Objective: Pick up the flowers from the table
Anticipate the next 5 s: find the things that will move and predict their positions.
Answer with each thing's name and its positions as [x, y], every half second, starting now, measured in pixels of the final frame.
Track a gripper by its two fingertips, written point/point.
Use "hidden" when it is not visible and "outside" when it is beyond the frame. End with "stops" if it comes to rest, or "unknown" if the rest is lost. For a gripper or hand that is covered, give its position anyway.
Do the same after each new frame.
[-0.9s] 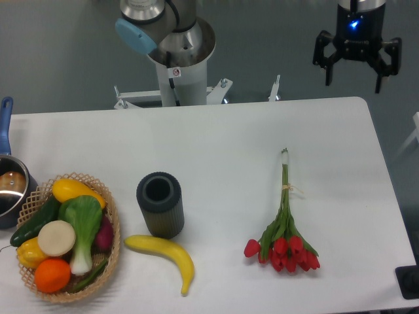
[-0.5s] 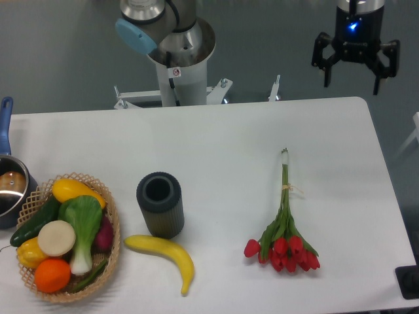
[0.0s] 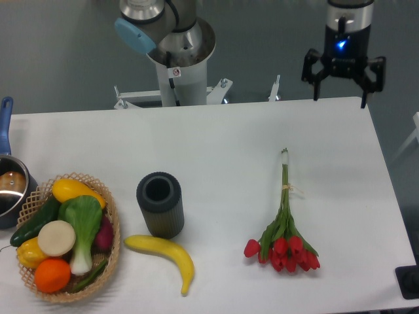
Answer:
bouquet of red tulips: [283, 216] [283, 216] [283, 216] [283, 216] [283, 216] [283, 216] [283, 216] [284, 216] [284, 217] [287, 217] [299, 215]
gripper: [359, 106]/[317, 99] [352, 130]/[310, 124] [326, 168]/[289, 159] [309, 183]/[274, 172] [308, 200]/[274, 189] [304, 206]/[271, 194] [302, 209]/[275, 200] [297, 212]/[277, 206] [293, 212]/[280, 207] [297, 209]/[286, 206] [311, 203]/[300, 200]

